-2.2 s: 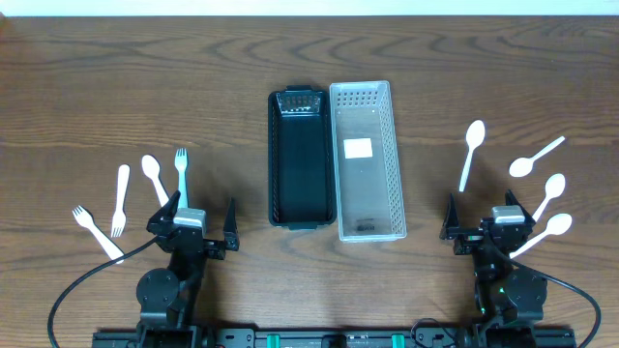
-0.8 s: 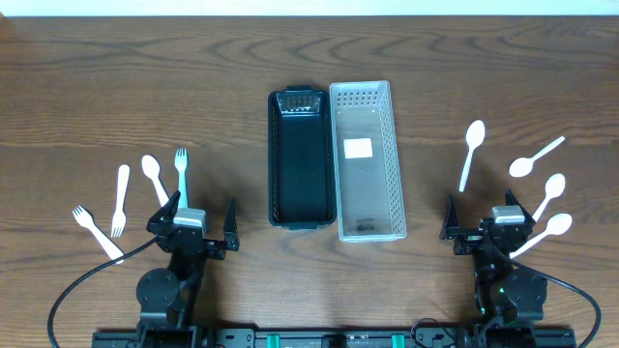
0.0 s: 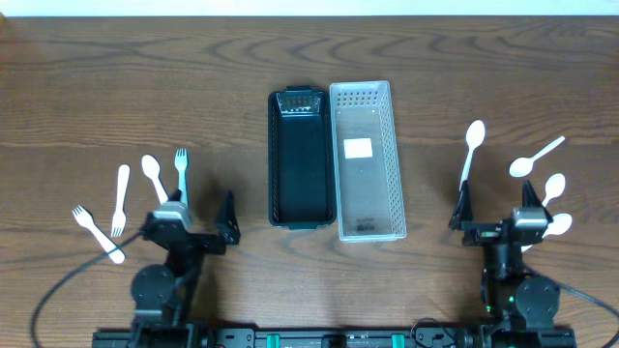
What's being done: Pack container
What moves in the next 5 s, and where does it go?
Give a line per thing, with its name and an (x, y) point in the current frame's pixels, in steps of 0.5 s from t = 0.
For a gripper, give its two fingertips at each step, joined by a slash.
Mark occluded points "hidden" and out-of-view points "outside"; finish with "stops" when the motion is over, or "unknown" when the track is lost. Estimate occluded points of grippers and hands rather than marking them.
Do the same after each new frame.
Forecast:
white plastic spoon: (471, 154) (471, 154) (471, 154) (471, 154) (472, 154) (471, 124) (416, 115) (373, 139) (367, 159) stops
robot's left gripper: (179, 191)/(229, 196) (147, 119)/(206, 113) (170, 126)/(221, 120) (175, 129)/(224, 123) (175, 129)/(224, 123) (175, 129)/(224, 123) (175, 129)/(224, 123) (175, 129)/(224, 123) (175, 129)/(224, 123) (175, 131)/(224, 126) (175, 134)/(224, 129)
robot's right gripper: (466, 182)/(523, 182) (494, 120)/(553, 127) (468, 123)/(515, 131) (452, 145)/(492, 156) (469, 154)/(478, 157) (473, 149)/(473, 149) (413, 93)/(413, 93) (359, 149)/(368, 149) (387, 89)/(406, 91) (576, 96)/(604, 126) (539, 139)/(565, 163)

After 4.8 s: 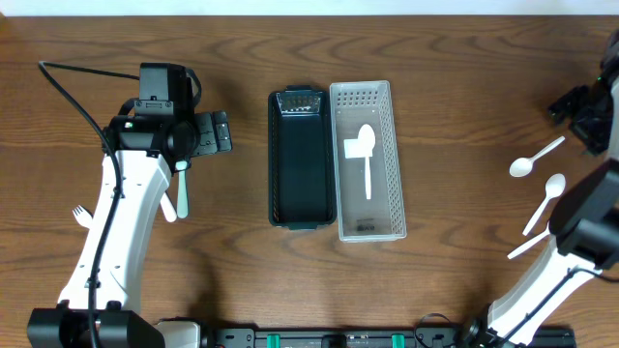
white plastic spoon: (535, 159) (535, 159) (535, 159) (534, 153) (513, 100) (404, 109) (353, 149) (346, 158) stops
robot's right gripper: (558, 126)/(584, 153) (531, 138)/(557, 160) (518, 146)/(544, 167) (530, 157)/(530, 157) (517, 117)/(517, 117) (387, 100)/(387, 100) (355, 145)/(371, 144) (465, 69)/(487, 77) (587, 141)/(614, 169) (538, 183)/(564, 206) (532, 185)/(559, 208)

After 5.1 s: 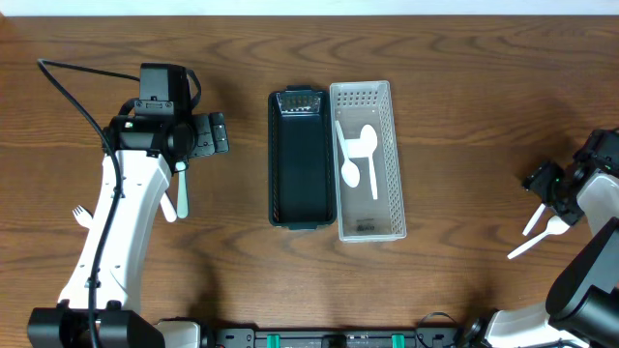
white plastic spoon: (545, 202) (545, 202) (542, 200) (479, 162) (395, 126) (363, 169) stops
robot's right gripper: (533, 183)/(560, 207) (528, 189)/(554, 211) (540, 199)/(541, 200) (515, 133)/(516, 133) (384, 127)/(384, 127) (359, 164)/(371, 163) (485, 86)/(503, 96) (586, 185)/(598, 211) (550, 216)/(563, 244) (540, 223)/(550, 242) (542, 229)/(542, 229)

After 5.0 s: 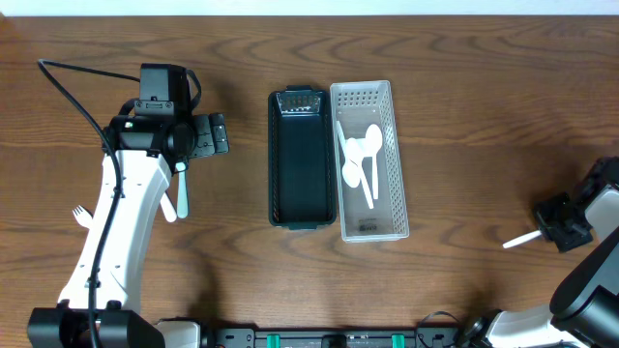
white plastic spoon: (541, 232) (451, 164) (383, 133) (363, 171) stops
robot's left gripper: (169, 136)/(219, 131) (169, 136)/(219, 131) (169, 136)/(219, 131) (167, 143)/(217, 140) (125, 140)/(176, 130) (158, 153)/(199, 145) (166, 159)/(206, 153) (171, 161)/(206, 156) (178, 166)/(200, 164) (175, 162)/(195, 160) (177, 161)/(189, 159)
robot's right gripper: (544, 230)/(544, 230) (476, 104)/(476, 104) (369, 144)/(369, 144) (355, 134)/(375, 132) (475, 59)/(510, 67) (500, 71)/(534, 81) (503, 72)/(539, 82) stops

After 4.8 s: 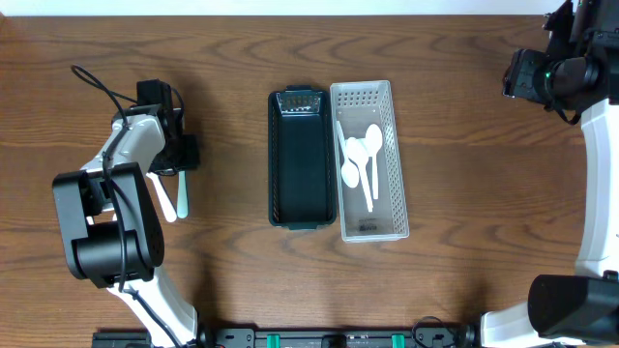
mint green plastic fork: (182, 182) (182, 182) (235, 151) (279, 130) (293, 155) (301, 169) stops
robot's left gripper: (177, 161)/(190, 159) (178, 161)/(187, 160) (200, 110)/(211, 110) (284, 108)/(294, 108) (298, 138)/(316, 139) (238, 86)/(288, 93) (76, 143)/(130, 119) (119, 173)/(162, 152) (140, 185)/(178, 169) (152, 184)/(173, 176) (161, 180)/(164, 179)

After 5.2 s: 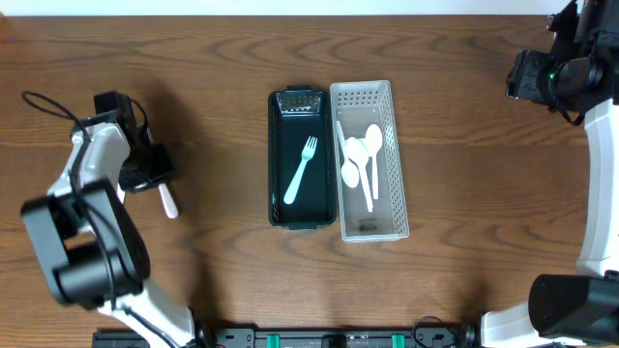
white wide-handled spoon: (161, 182) (239, 102) (295, 155) (310, 174) stops
white plastic fork: (121, 201) hidden (121, 201) (121, 201) (121, 201) (121, 201) (121, 201) (122, 201) (128, 197) (159, 171) (251, 106)
robot's left gripper: (161, 175)/(164, 174) (248, 91)/(250, 91) (316, 151)/(317, 151) (288, 136)/(313, 145) (74, 121)/(125, 110) (62, 189)/(104, 172) (100, 202)/(134, 193) (111, 201)/(141, 195) (125, 197)/(127, 196) (149, 161)/(152, 161) (283, 112)/(285, 113)
robot's right gripper: (509, 77)/(543, 86) (510, 76)/(544, 85) (509, 77)/(543, 86) (509, 79)/(543, 88) (510, 79)/(545, 88) (518, 79)/(553, 89) (519, 79)/(554, 89) stops

